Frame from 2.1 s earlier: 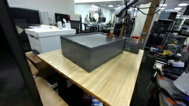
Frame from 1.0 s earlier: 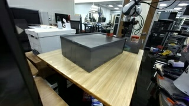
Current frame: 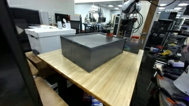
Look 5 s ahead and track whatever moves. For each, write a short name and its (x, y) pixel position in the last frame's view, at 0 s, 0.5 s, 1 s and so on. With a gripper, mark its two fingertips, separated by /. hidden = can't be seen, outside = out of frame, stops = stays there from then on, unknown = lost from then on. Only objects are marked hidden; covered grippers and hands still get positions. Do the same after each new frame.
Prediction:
gripper: (123, 34)/(121, 35) (122, 34)/(119, 35) (121, 33)/(118, 34) (120, 33)/(117, 35) (120, 33)/(117, 35) (118, 33)/(115, 35) (118, 34)/(115, 36) (118, 36)/(114, 38) (118, 38)/(114, 39) stops

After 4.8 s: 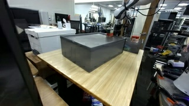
red mug: hidden (118, 39) (119, 36) (121, 33) (121, 30) (121, 27) (121, 25) (121, 22) (119, 21) (117, 21) (117, 21)
gripper: (118, 39)/(115, 39) (119, 38)/(115, 38) (120, 35)/(117, 35) (122, 31)/(119, 31) (123, 28)/(119, 28) (122, 25)/(119, 26) (122, 22)/(119, 24) (122, 19)/(119, 21) (120, 17)/(118, 20) (118, 17)/(116, 21) (117, 16)/(116, 20)

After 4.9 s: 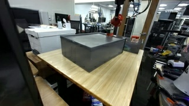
red mug: (117, 21) (116, 20) (113, 21) (112, 24) (111, 28) (107, 30) (101, 32) (93, 32) (84, 32) (82, 32) (82, 32)
gripper: (117, 16)/(116, 20) (116, 15)/(115, 19) (114, 17)/(113, 20) (112, 20)/(111, 23) (112, 21)/(111, 24) (112, 20)/(111, 24) (112, 18)/(111, 21) (113, 17)/(112, 20) (113, 18)/(111, 21) (111, 21)/(110, 24) (110, 23)/(109, 26)

